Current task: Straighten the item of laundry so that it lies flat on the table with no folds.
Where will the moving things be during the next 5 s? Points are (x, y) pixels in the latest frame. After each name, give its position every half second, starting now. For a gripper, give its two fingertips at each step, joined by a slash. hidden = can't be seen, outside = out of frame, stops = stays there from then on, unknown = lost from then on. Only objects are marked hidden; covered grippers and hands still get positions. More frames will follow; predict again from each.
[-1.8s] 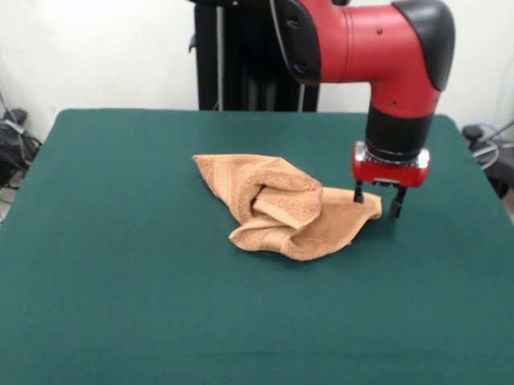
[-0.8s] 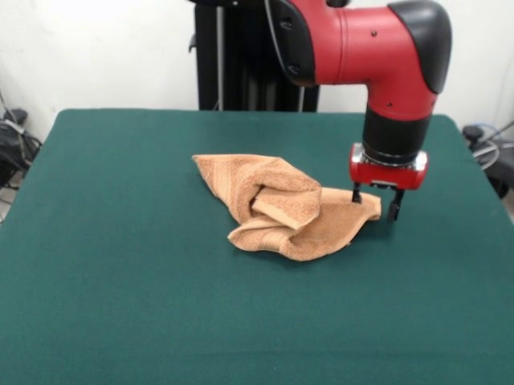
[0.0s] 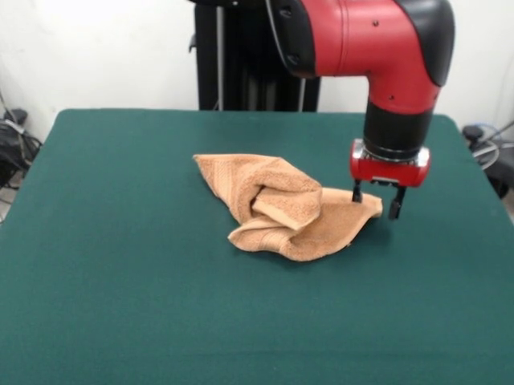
gripper: (391, 218)/(363, 214) (396, 208)/(366, 204) (396, 207)/(366, 203) (392, 211)/(362, 206) (382, 220)/(352, 215) (378, 223)/(349, 218) (385, 220)/(356, 215) (383, 218)/(354, 213) stops

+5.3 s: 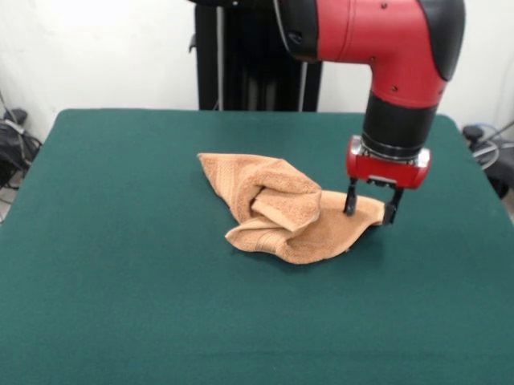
gripper: (385, 221)/(356, 216) (385, 229)/(357, 222) (382, 233)/(353, 226) (376, 232)/(357, 228) (367, 230)/(367, 230) (367, 230)/(367, 230) (369, 226)/(369, 226) (380, 212)/(380, 212) (384, 202)/(384, 202) (354, 220)/(354, 220) (346, 230)/(346, 230)

